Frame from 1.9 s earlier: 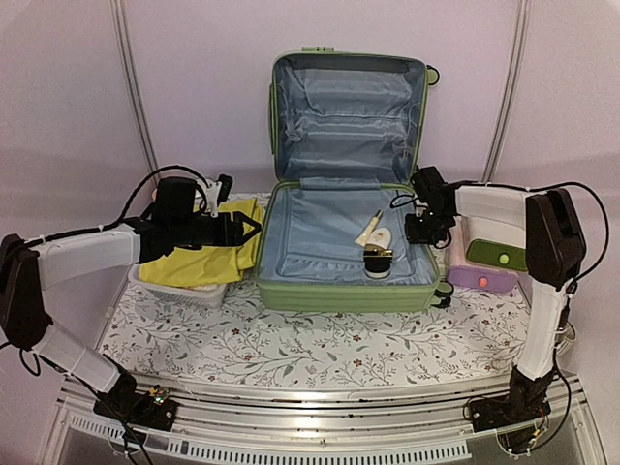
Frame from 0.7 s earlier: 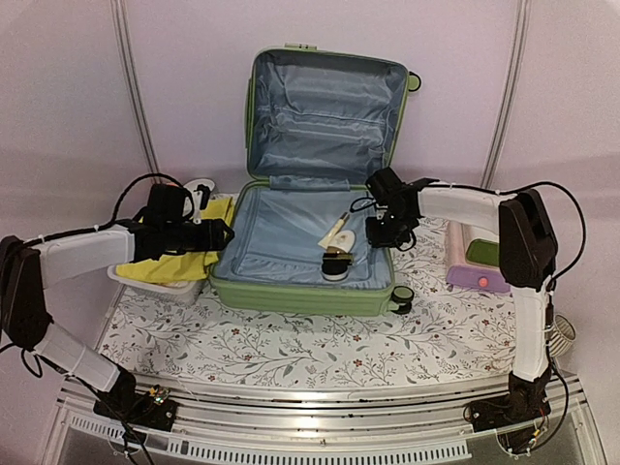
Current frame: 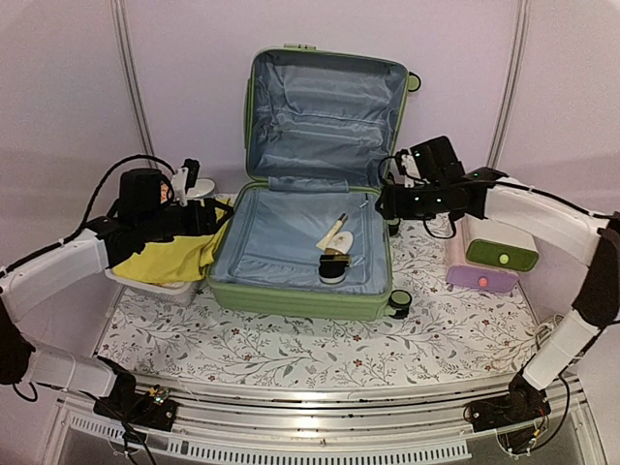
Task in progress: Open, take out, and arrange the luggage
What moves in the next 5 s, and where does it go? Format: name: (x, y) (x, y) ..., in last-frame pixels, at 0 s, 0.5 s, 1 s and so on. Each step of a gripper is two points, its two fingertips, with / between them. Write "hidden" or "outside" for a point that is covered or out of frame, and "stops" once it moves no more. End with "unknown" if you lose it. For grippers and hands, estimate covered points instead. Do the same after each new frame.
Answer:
white and pink drawer organizer: (490, 245) (490, 245) (490, 245) (490, 245) (490, 245) (489, 244) (470, 245) (453, 245) (445, 246) stops
purple drawer with pink knob: (481, 279) (481, 279) (481, 279) (481, 279) (481, 279) (481, 278) (462, 280) (446, 282) (437, 283) stops
robot's left gripper: (212, 212)/(233, 211) (219, 222)/(237, 222) (219, 222)/(235, 224) (218, 228)/(235, 230) (221, 230)/(238, 232) (221, 228)/(239, 229) (219, 222)/(238, 223) stops
robot's right gripper: (376, 208)/(399, 209) (435, 237)/(459, 241) (488, 205)/(519, 224) (525, 208)/(552, 230) (524, 213)/(549, 235) (511, 222)/(531, 241) (495, 223)/(514, 241) (462, 224)/(481, 240) (467, 219)/(493, 235) (448, 211)/(482, 216) (438, 274)/(455, 284)

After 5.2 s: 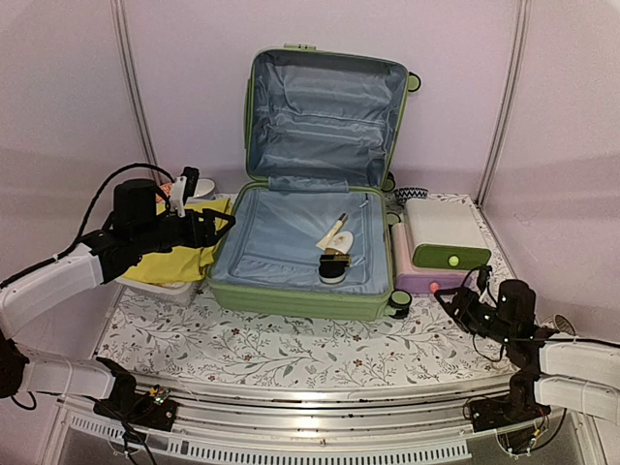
purple drawer with pink knob: (433, 283) (433, 283) (432, 281) (432, 278) (437, 273) (445, 267) (448, 266) (450, 270) (451, 275) (453, 279) (454, 280)
robot's left gripper: (215, 220)/(235, 221) (217, 220)/(236, 221) (216, 221)/(236, 222) (217, 223)/(237, 225) (217, 223)/(237, 225) (217, 223)/(237, 225) (217, 223)/(237, 225) (217, 223)/(237, 225) (217, 223)/(237, 225) (219, 225)/(239, 227) (230, 231)/(250, 234)
robot's right gripper: (436, 292)/(446, 303) (438, 289)/(442, 302) (431, 292)/(432, 303) (431, 285)/(432, 296) (437, 270)/(437, 281) (447, 260)/(447, 269) (452, 268)/(452, 279) (454, 264)/(454, 274) (457, 267)/(457, 274) (461, 286)/(461, 293) (464, 283)/(464, 291)

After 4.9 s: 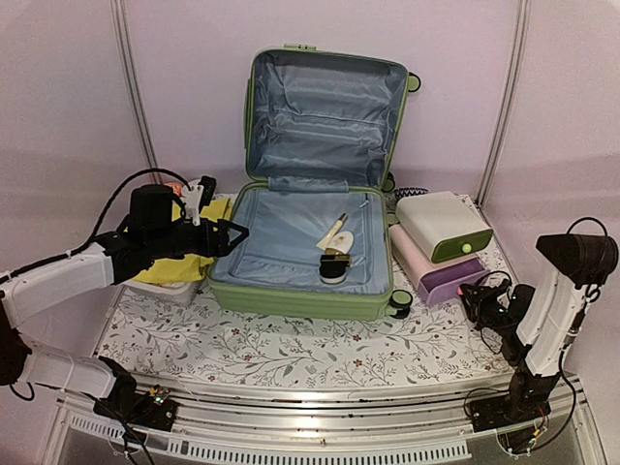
round jar with black lid: (332, 271) (332, 271) (332, 271) (332, 271) (332, 271) (332, 271) (332, 271) (332, 270) (332, 267) (348, 260) (357, 266)
robot's left gripper: (228, 230)/(248, 233) (233, 230)/(254, 234) (236, 229)/(257, 232) (241, 230)/(262, 234) (255, 234)/(276, 238) (287, 240)/(308, 247) (317, 254)/(345, 268) (319, 269)/(342, 279) (323, 255)/(342, 267) (345, 247)/(359, 269) (353, 254)/(366, 281)
robot's right gripper: (463, 285)/(463, 293) (473, 264)/(472, 281) (491, 260)/(493, 270) (481, 259)/(482, 260) (466, 266)/(467, 266) (474, 276)/(474, 277) (469, 221)/(487, 244) (467, 222)/(486, 241) (437, 227)/(455, 240) (373, 242)/(389, 250) (361, 248)/(373, 257)

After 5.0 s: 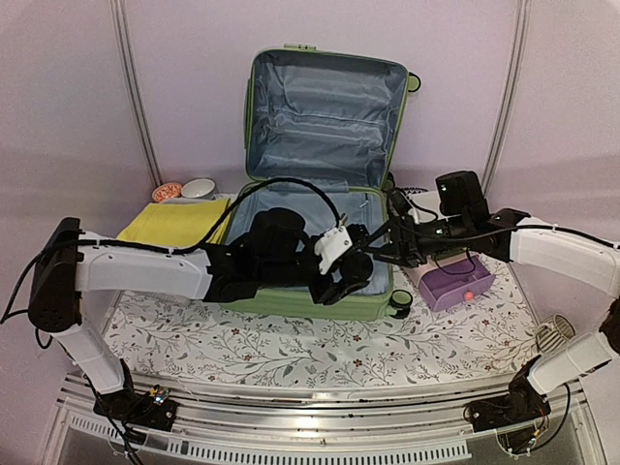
round jar with black lid: (357, 266) (356, 267) (386, 264) (437, 254) (446, 272) (435, 281) (432, 278) (435, 280) (436, 282) (439, 290) (439, 291)
robot's left gripper: (354, 254)/(366, 282) (353, 252)/(365, 280) (336, 237)/(359, 280) (332, 231)/(357, 270) (327, 228)/(353, 266) (326, 228)/(352, 266) (324, 229)/(350, 267) (324, 230)/(350, 267) (324, 230)/(350, 267) (324, 229)/(349, 266) (324, 231)/(350, 253)
robot's right gripper: (361, 248)/(373, 257) (360, 260)/(367, 266) (383, 253)/(387, 258) (441, 249)/(448, 256) (450, 266)/(458, 273) (437, 276)/(444, 282) (438, 273)/(444, 279) (439, 273)/(446, 279) (434, 275)/(446, 281) (444, 275)/(462, 281) (455, 257)/(473, 264)

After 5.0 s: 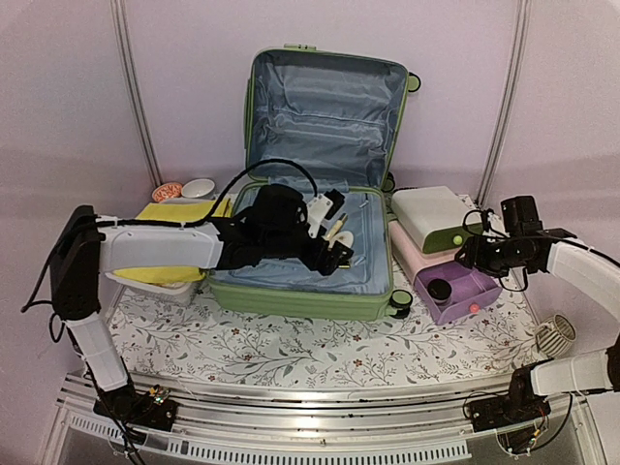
black and gold lipstick: (335, 260) (335, 260) (335, 260) (335, 260) (335, 260) (336, 258) (350, 246) (363, 251) (384, 274) stops
robot's left gripper: (323, 231)/(349, 252) (319, 243)/(346, 259) (316, 250)/(347, 254) (312, 260)/(345, 256) (318, 263)/(352, 259) (318, 261)/(346, 262) (336, 243)/(361, 254) (361, 245)/(375, 270) (377, 253)/(392, 288) stops
robot's right gripper: (456, 257)/(474, 264) (456, 255)/(474, 262) (454, 254)/(471, 262) (452, 257)/(469, 264) (452, 262)/(468, 269) (451, 262)/(468, 269) (429, 235)/(443, 240) (390, 241)/(401, 249) (374, 258)/(382, 263) (379, 261)/(387, 266) (380, 267)/(387, 270)

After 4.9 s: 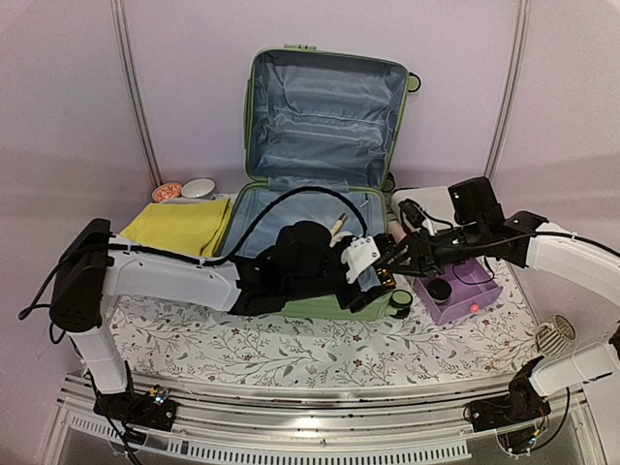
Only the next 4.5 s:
purple drawer with pink knob: (457, 291) (457, 291) (457, 291) (457, 291) (457, 291) (457, 291) (457, 291) (456, 289) (451, 283) (447, 273)
round jar with black lid: (439, 291) (439, 291) (439, 291) (439, 291) (439, 291) (439, 291) (439, 291) (437, 288) (431, 281) hidden
black and gold lipstick: (385, 274) (386, 273) (411, 261) (471, 270) (471, 279) (467, 287) (468, 288) (466, 285) (460, 277) hidden
robot's left gripper: (376, 252)/(392, 286) (377, 250)/(394, 286) (372, 250)/(393, 292) (369, 246)/(392, 287) (361, 243)/(387, 281) (323, 218)/(352, 237) (324, 245)/(349, 260) (326, 249)/(350, 262) (314, 230)/(341, 243) (289, 227)/(317, 238)
robot's right gripper: (380, 266)/(388, 270) (381, 269)/(386, 271) (410, 260)/(417, 261) (472, 265)/(480, 269) (470, 276)/(478, 279) (459, 282)/(475, 285) (463, 266)/(478, 270) (494, 298)/(494, 298) (480, 303)/(481, 303) (456, 259)/(457, 260)

